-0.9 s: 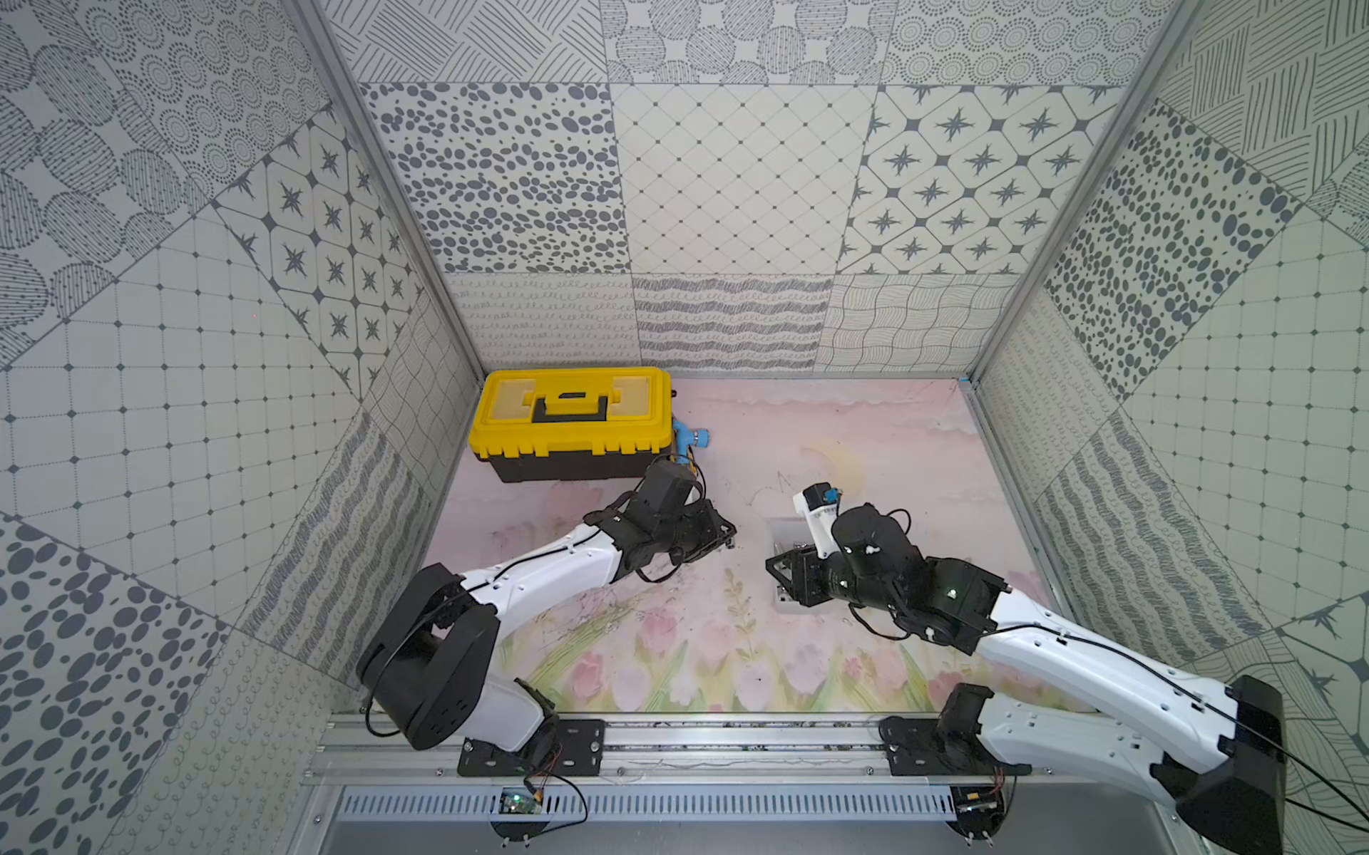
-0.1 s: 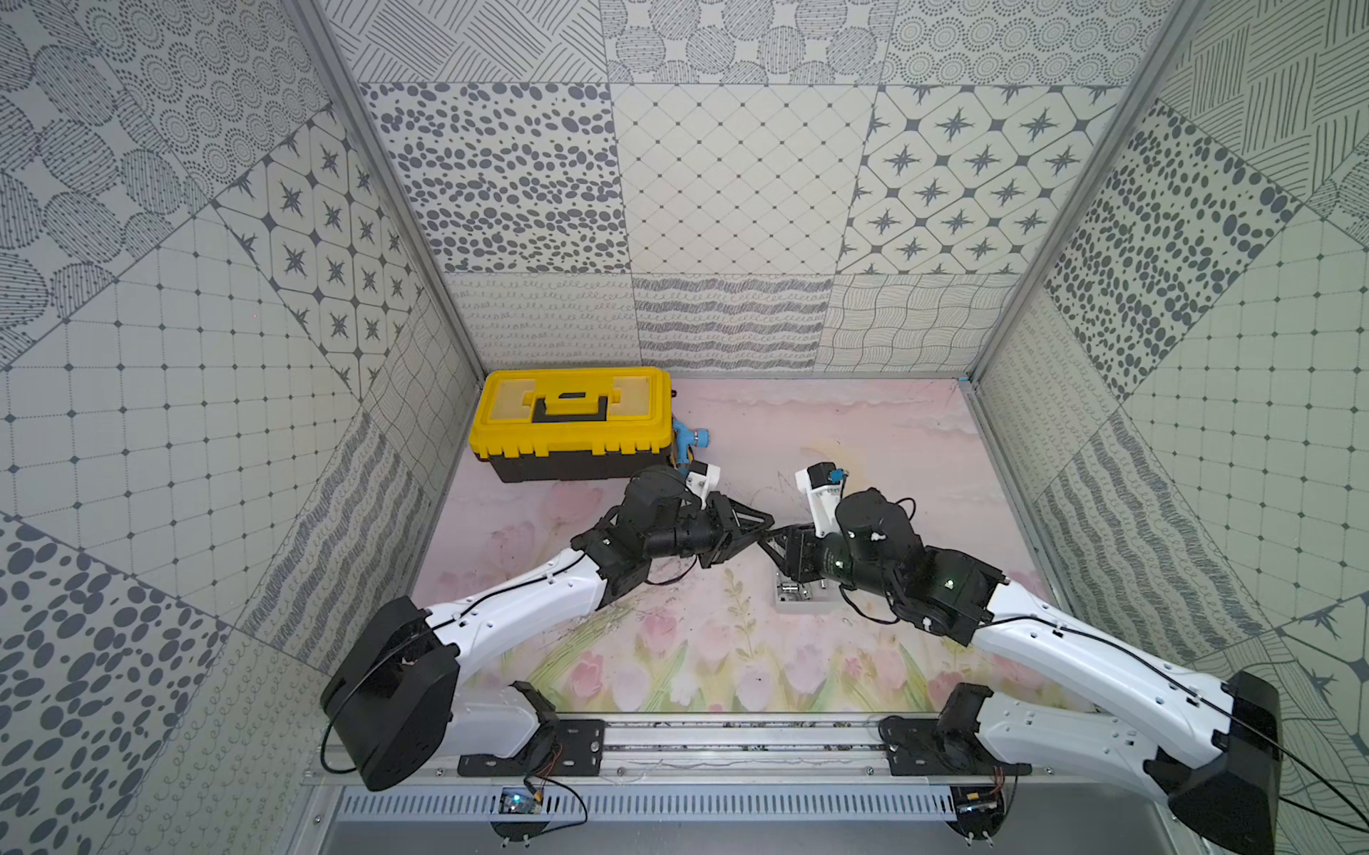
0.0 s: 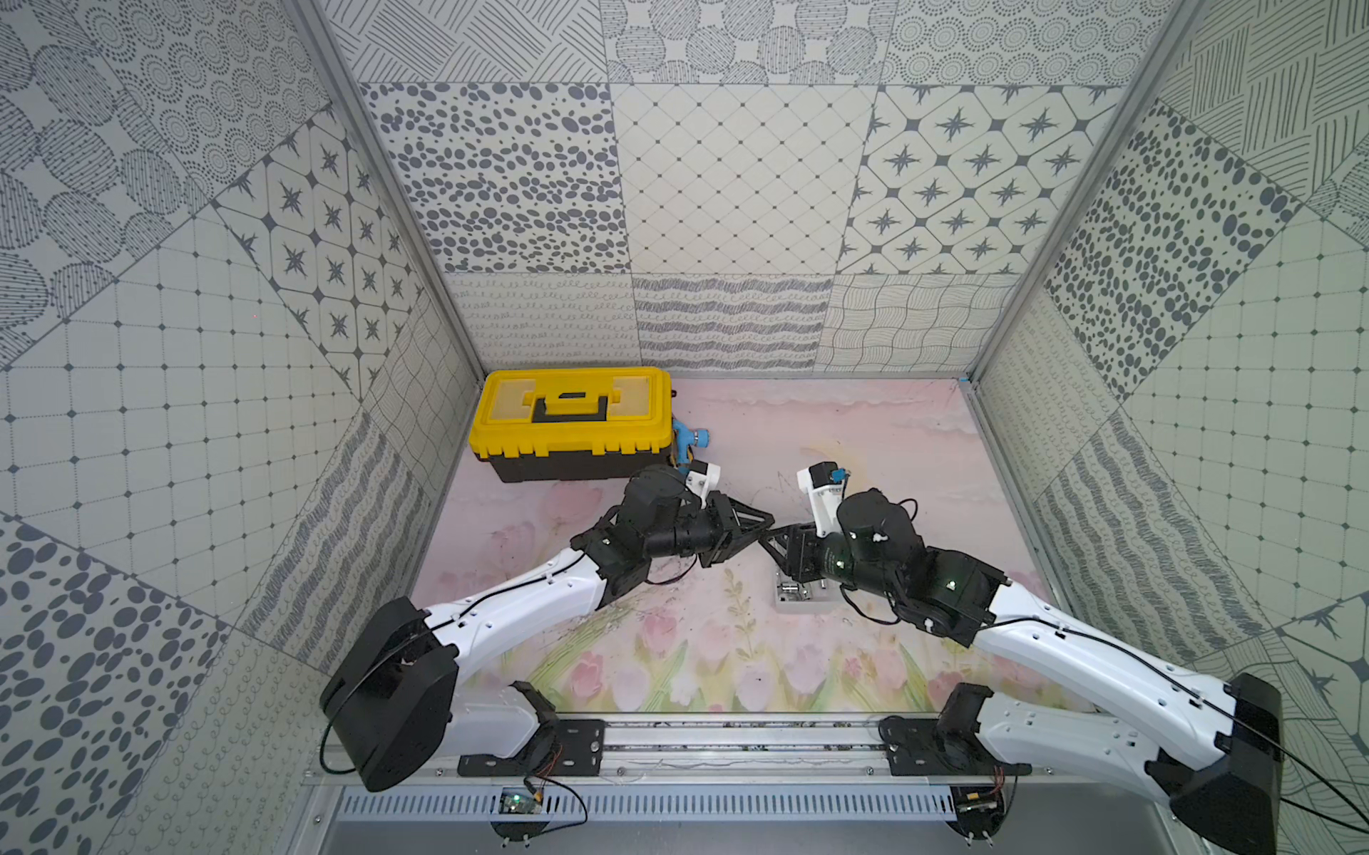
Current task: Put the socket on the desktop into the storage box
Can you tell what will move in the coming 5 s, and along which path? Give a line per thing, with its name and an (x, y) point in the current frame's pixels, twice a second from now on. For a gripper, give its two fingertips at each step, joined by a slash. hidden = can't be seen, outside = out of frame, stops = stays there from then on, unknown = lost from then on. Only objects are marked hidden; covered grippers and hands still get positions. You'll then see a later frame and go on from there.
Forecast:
small metal socket: (764, 534) hidden hidden hidden hidden hidden hidden hidden (809, 560) stops
robot's left gripper: (767, 525)/(770, 519) (767, 522)/(771, 517) (748, 516)/(768, 506) (720, 521)/(745, 519) (704, 519)/(732, 519) (703, 522)/(730, 521) (702, 523)/(730, 523) (693, 504)/(728, 505) (592, 462)/(649, 455) (534, 513)/(584, 502) (543, 510)/(592, 502)
robot's right gripper: (760, 535)/(774, 534) (767, 532)/(775, 532) (808, 548)/(817, 547) (822, 571)/(832, 569) (820, 577)/(830, 575) (823, 573)/(833, 571) (811, 571)/(839, 567) (849, 521)/(901, 522) (902, 491)/(964, 506) (939, 515)/(990, 541) (887, 481)/(937, 489)

